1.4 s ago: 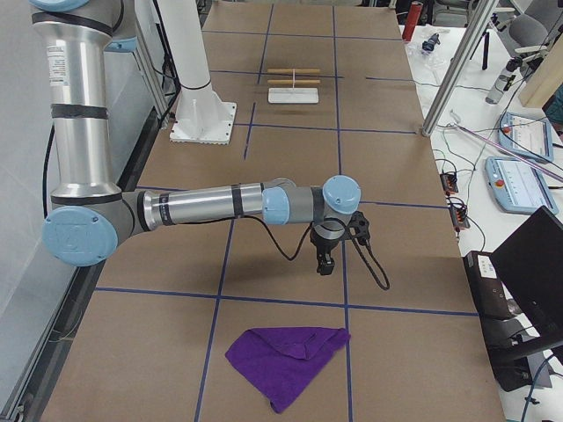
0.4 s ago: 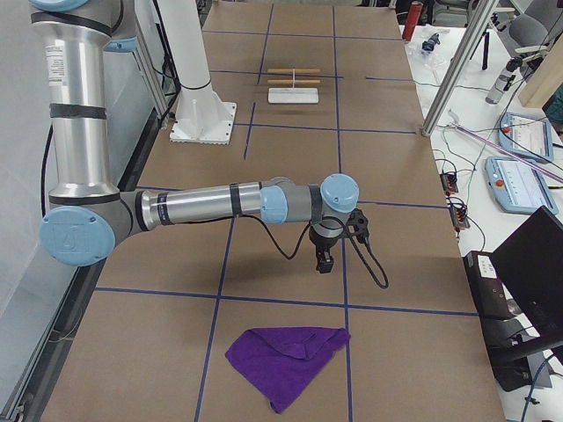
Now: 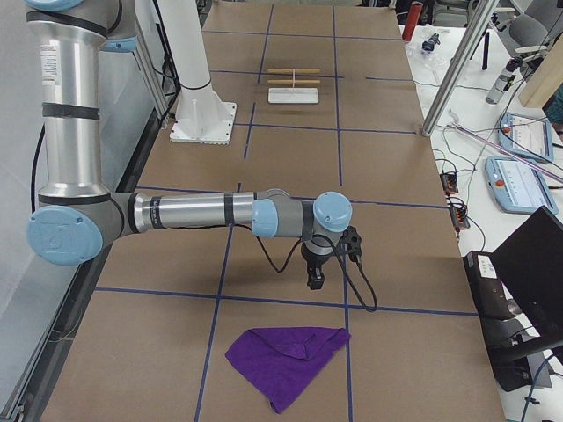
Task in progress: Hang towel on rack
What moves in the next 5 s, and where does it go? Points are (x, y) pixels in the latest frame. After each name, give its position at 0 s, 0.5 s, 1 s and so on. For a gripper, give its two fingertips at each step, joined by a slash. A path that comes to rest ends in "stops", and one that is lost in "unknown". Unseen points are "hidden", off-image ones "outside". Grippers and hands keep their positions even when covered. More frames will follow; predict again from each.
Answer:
purple towel: (285, 360) (285, 360) (285, 360) (285, 360) (285, 360) (285, 360) (285, 360) (294, 310) (304, 248) (315, 186) (307, 150)
robot's right gripper: (306, 254)/(311, 283) (302, 294)/(306, 325) (294, 326)/(298, 357) (291, 328)/(294, 358) (284, 332)/(285, 353) (279, 335)/(279, 354) (277, 343)/(277, 348) (299, 316)/(299, 317) (316, 233)/(316, 233) (322, 149)/(322, 149) (314, 108)/(314, 108)

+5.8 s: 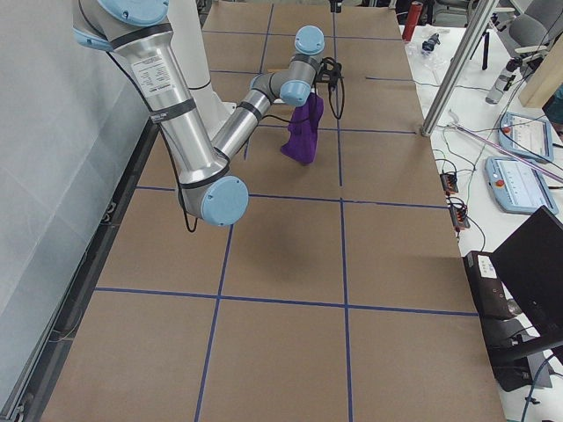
purple towel: (304, 131) (299, 122) (295, 115) (293, 113) (291, 111) (290, 111) (290, 110) (291, 106) (292, 103) (296, 96) (303, 81)
robot's left gripper: (331, 12)/(336, 13) (315, 36)/(324, 34) (306, 57)/(318, 55) (304, 68)/(318, 65) (298, 76)/(311, 75) (298, 81)/(309, 80) (302, 83)/(304, 82) (300, 77)/(300, 77) (301, 65)/(301, 65) (301, 56)/(301, 56) (304, 39)/(304, 39)
robot's right gripper: (307, 92)/(307, 92) (302, 82)/(302, 82) (297, 78)/(297, 78) (294, 76)/(294, 76) (294, 74)/(294, 74) (293, 74)/(293, 74) (293, 74)/(293, 74) (292, 76)/(292, 78) (293, 76)/(288, 93) (297, 80)/(290, 101) (304, 94)/(297, 115)

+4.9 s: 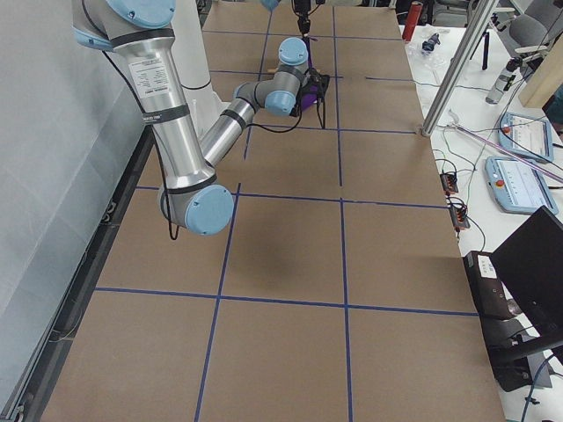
robot's left gripper: (304, 41)/(304, 41) (304, 37)/(304, 37) (303, 34)/(305, 37) (314, 17)/(310, 23) outside outside outside outside stops
robot's right gripper: (304, 92)/(296, 114) (307, 100)/(299, 121) (313, 117)/(306, 138) (313, 169)/(310, 192) (304, 218)/(304, 244) (284, 243)/(289, 273) (283, 247)/(287, 277) (287, 250)/(292, 280) (291, 246)/(297, 276) stops

